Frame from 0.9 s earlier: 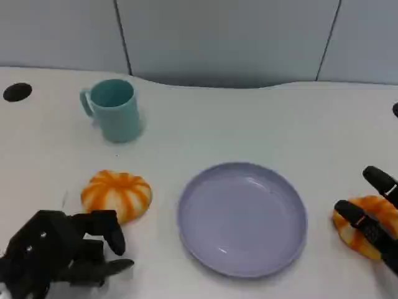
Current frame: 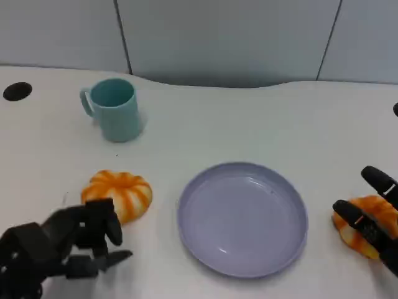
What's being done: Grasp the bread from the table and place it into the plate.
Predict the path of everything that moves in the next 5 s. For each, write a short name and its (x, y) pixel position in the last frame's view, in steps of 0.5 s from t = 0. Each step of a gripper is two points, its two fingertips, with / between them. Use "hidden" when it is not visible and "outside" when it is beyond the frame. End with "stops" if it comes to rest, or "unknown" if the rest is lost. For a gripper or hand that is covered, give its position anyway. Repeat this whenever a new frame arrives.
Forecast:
orange striped round bread: (116, 197) (116, 197) (116, 197) (118, 196) (120, 194) (123, 192) (124, 196) (129, 195) (122, 169) (152, 169) (200, 185)
left gripper: (131, 254)/(118, 244) (123, 220)/(122, 209) (111, 227)/(141, 176) (109, 219)/(143, 167) (113, 211)/(145, 170) (116, 207)/(143, 170) (115, 208)/(139, 176) (118, 211)/(141, 176) (120, 196)/(128, 154) (148, 199)/(157, 158) (187, 214)/(208, 175)
right gripper: (335, 204)/(363, 169) (326, 204)/(354, 169) (326, 201)/(354, 167) (325, 201)/(354, 166) (326, 203)/(354, 167) (327, 203)/(355, 168) (328, 203)/(356, 168) (330, 203)/(359, 168) (332, 200)/(361, 166) (330, 200)/(359, 166) (327, 202)/(356, 168)

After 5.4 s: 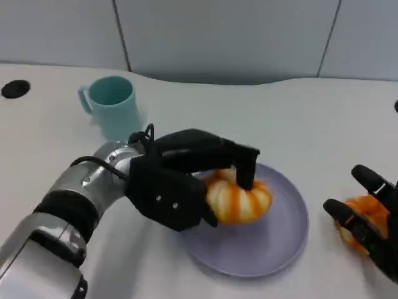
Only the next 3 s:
orange striped round bread: (236, 196) (228, 205) (220, 214) (217, 220) stops
left gripper: (216, 225)/(246, 188) (213, 226)/(255, 188) (211, 227)/(264, 188) (211, 225)/(271, 183) (184, 192)/(240, 133) (123, 206)/(162, 143) (106, 229)/(118, 208)

